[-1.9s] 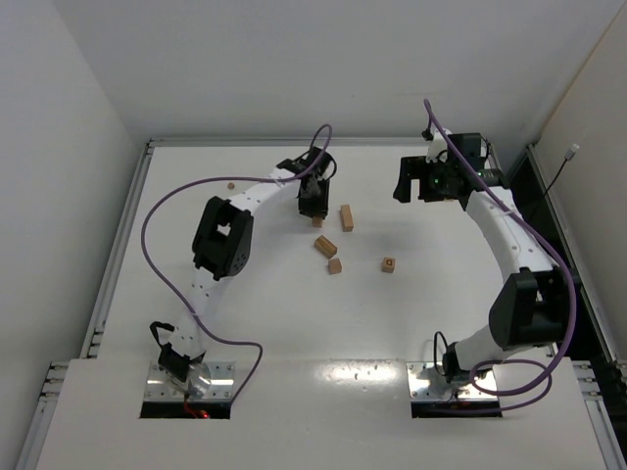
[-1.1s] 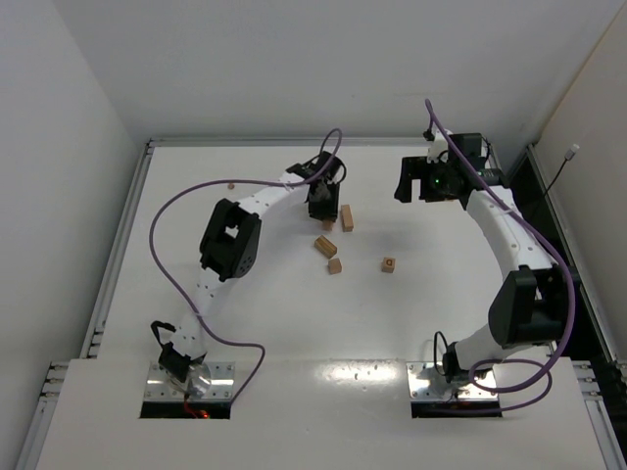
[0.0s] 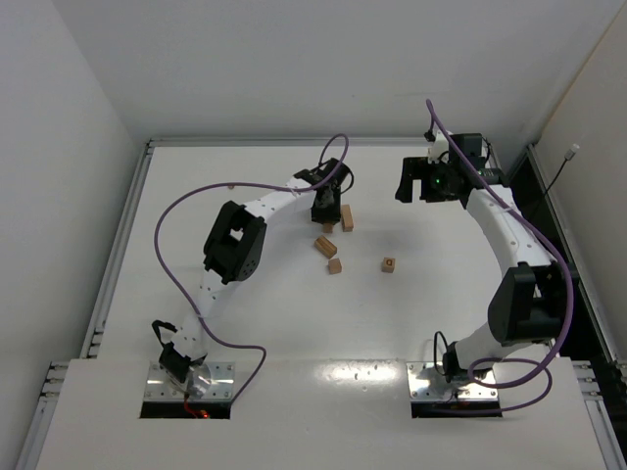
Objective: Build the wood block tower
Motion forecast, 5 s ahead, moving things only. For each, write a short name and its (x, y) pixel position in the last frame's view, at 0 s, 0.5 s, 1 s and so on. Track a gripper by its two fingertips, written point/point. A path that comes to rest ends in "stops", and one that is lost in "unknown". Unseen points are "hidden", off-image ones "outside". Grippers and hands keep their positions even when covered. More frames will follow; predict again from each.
robot's left gripper: (329, 224)/(334, 224) (327, 224)/(337, 224) (326, 223)/(340, 223) (322, 222)/(337, 222) (321, 221)/(335, 222) (322, 220)/(336, 221) (325, 212)/(339, 213) (278, 167)/(308, 166) (214, 201)/(243, 197) (219, 200)/(247, 196) (220, 201)/(248, 196)
robot's right gripper: (397, 196)/(424, 194) (396, 197)/(424, 195) (396, 197)/(423, 195) (395, 197)/(423, 195) (395, 197)/(422, 195) (395, 197)/(422, 195) (394, 196)/(422, 194) (388, 206)/(400, 205) (375, 214)/(375, 214) (364, 218)/(364, 218) (359, 219)/(359, 219)

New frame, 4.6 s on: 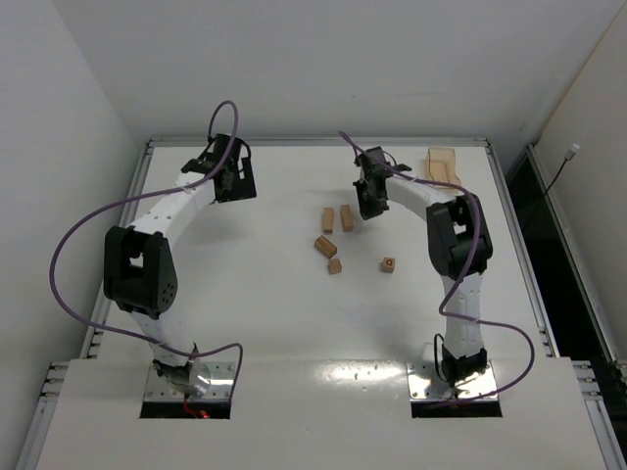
long light wood block: (347, 217) (346, 218) (345, 218) (343, 218) (340, 219) (337, 219) stops
robot's left gripper: (219, 200)/(247, 196) (220, 201)/(248, 196) (221, 201)/(249, 196) (221, 201)/(249, 197) (221, 202)/(250, 197) (221, 202)/(250, 197) (223, 204)/(251, 199) (223, 204)/(251, 200) (224, 205)/(252, 200) (217, 219)/(249, 217) (219, 219)/(251, 219)
robot's right gripper: (363, 218)/(363, 218) (359, 219)/(359, 219) (355, 220)/(356, 220) (349, 221)/(352, 221) (344, 222)/(347, 222) (342, 223)/(345, 223) (342, 221)/(345, 220) (342, 220)/(346, 220) (374, 229)/(377, 229) (370, 229)/(389, 216) (393, 275)/(395, 255)

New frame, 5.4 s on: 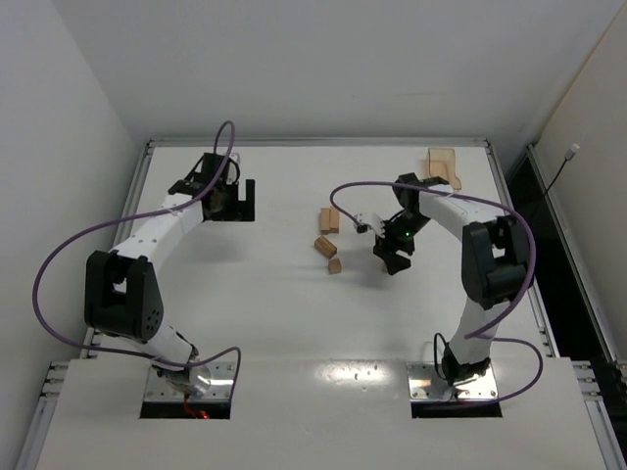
wood cube with letter: (388, 264) hidden hidden (388, 264) (374, 226) (358, 209) (340, 196) (325, 200) (328, 202) stops
robot's left gripper: (220, 217)/(252, 217) (220, 221)/(251, 221) (221, 220)/(252, 221) (222, 220)/(253, 220) (210, 218)/(243, 216) (193, 215)/(227, 209) (193, 215)/(227, 210) (194, 216)/(228, 211) stops
robot's right gripper: (388, 272)/(388, 257) (385, 266)/(385, 251) (385, 269)/(386, 256) (384, 266)/(385, 260) (372, 234)/(375, 229) (356, 206)/(362, 205) (336, 191)/(343, 191) (322, 196)/(329, 196) (325, 198)/(331, 197) (325, 201)/(332, 201) (326, 203)/(332, 202)

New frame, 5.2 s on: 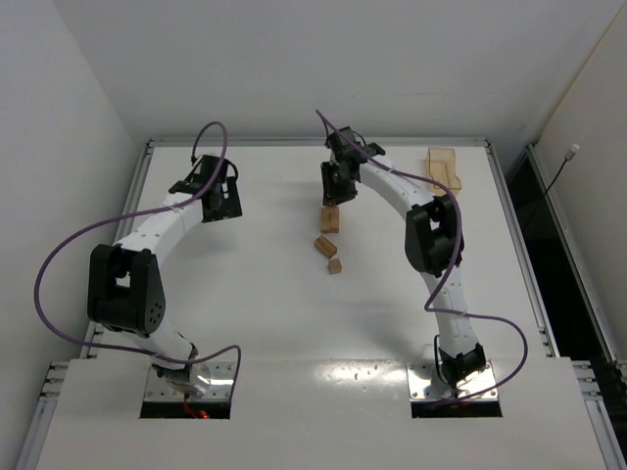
plain wood cube: (334, 265) (334, 265) (334, 265) (334, 265) (334, 265) (334, 265) (334, 265) (334, 265) (335, 265) (336, 257) (336, 225)
robot's right gripper: (326, 203)/(332, 203) (326, 208)/(332, 207) (326, 208)/(332, 208) (325, 207)/(332, 207) (318, 209)/(340, 207) (336, 212)/(356, 207) (333, 268)/(346, 260) (327, 265)/(341, 258) (328, 267)/(341, 262) (332, 265)/(338, 262) (335, 214)/(342, 213)

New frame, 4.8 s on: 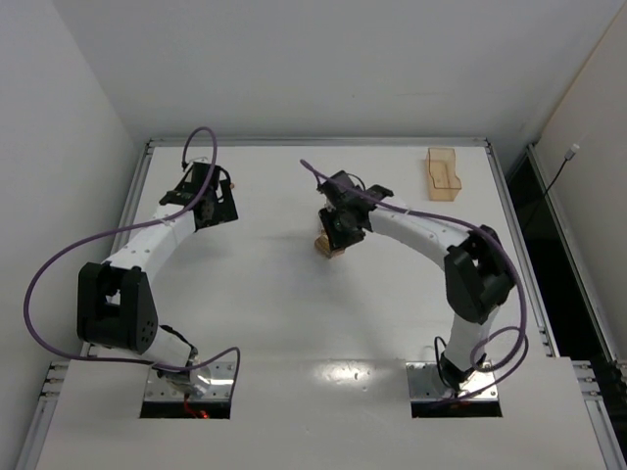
plain wood cube: (337, 249) (334, 213) (329, 221) (328, 222) (331, 217) (332, 216) (331, 216) (331, 216) (331, 216) hidden hidden
robot's right gripper: (333, 249)/(340, 247) (326, 213)/(333, 212) (324, 222)/(331, 221) (325, 226)/(332, 226) (328, 219)/(334, 218) (329, 217)/(335, 216) (327, 215)/(333, 215) (324, 222)/(338, 221) (317, 222)/(333, 215) (322, 246)/(327, 239) (321, 242)/(326, 235)

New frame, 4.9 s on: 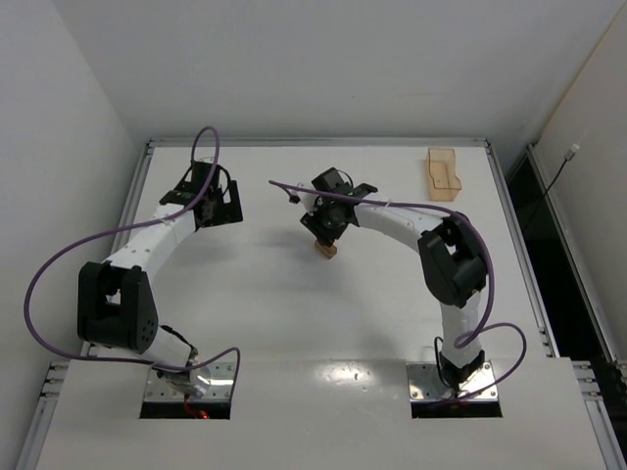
darker oblong wood block: (325, 247) (325, 247) (325, 247) (325, 237) (324, 169) (327, 200) (331, 198) (331, 205) stops
robot's left gripper: (203, 222)/(236, 217) (203, 223)/(236, 218) (202, 224)/(235, 219) (190, 226)/(222, 219) (186, 230)/(218, 221) (186, 230)/(218, 220) (186, 229)/(219, 220) (188, 230)/(220, 221) (189, 230)/(221, 221) (189, 231)/(221, 222) (194, 208)/(225, 205)
robot's right gripper: (321, 242)/(326, 235) (322, 249)/(329, 241) (321, 252)/(327, 244) (322, 247)/(326, 243) (321, 170)/(328, 169) (322, 203)/(328, 203) (327, 199)/(334, 198) (327, 204)/(334, 204) (326, 205)/(333, 204) (317, 205)/(338, 204) (338, 164)/(367, 157)

